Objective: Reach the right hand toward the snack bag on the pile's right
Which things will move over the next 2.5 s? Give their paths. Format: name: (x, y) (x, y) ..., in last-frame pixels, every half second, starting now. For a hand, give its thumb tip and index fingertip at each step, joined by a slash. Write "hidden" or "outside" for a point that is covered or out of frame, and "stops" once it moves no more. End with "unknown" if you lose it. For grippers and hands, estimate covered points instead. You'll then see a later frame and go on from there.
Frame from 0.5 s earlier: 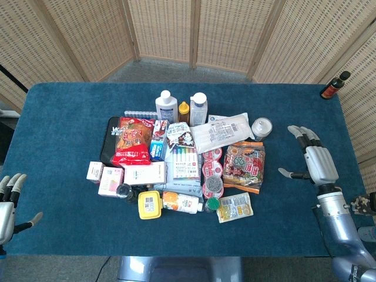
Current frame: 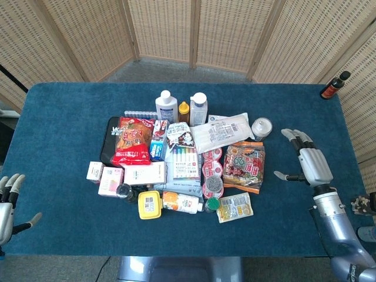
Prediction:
left robot hand: (41, 214)/(25, 175) (40, 213)/(23, 175) (35, 214)/(17, 176) stops
right robot hand: (274, 172)/(282, 130) (263, 183)/(261, 143) (257, 182)/(245, 144) (254, 178)/(240, 145) (254, 176)/(247, 147) (254, 175)/(251, 148)

